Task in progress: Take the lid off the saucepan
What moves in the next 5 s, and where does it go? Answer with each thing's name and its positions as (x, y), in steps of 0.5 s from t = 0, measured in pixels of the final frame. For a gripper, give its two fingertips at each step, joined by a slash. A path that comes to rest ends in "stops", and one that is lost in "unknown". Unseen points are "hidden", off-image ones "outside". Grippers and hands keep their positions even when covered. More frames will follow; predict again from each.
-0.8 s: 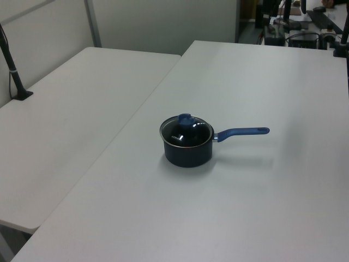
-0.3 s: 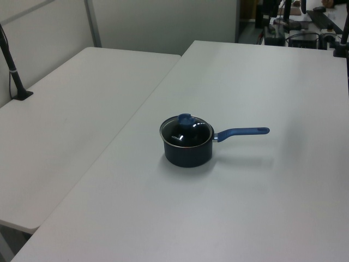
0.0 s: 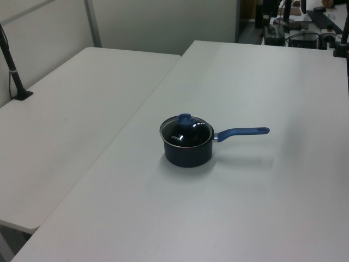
glass lid with blue knob: (186, 130) (186, 130) (186, 130) (186, 130) (186, 130) (187, 130) (187, 131) (187, 131) (186, 124) (197, 104) (235, 87)
black robot gripper: (265, 25)/(274, 16) (264, 28)/(273, 19) (225, 61)/(239, 51) (194, 95)/(211, 85) (181, 119)/(201, 109) (179, 125)/(199, 115) (179, 128)/(195, 120) (179, 129)/(194, 121) (179, 120)/(193, 114) (191, 100)/(204, 94) (231, 83)/(239, 77)

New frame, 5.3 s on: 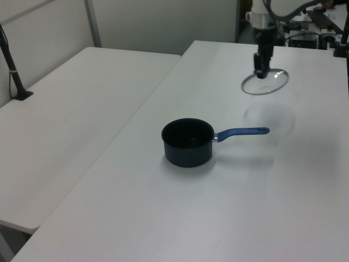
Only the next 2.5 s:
glass lid with blue knob: (265, 81) (271, 105) (271, 109) stops
black robot gripper: (261, 78)/(266, 73) (269, 102)/(273, 95) (270, 96)/(276, 86) (260, 54)/(272, 45) (259, 37)/(271, 28) (254, 40)/(263, 30)

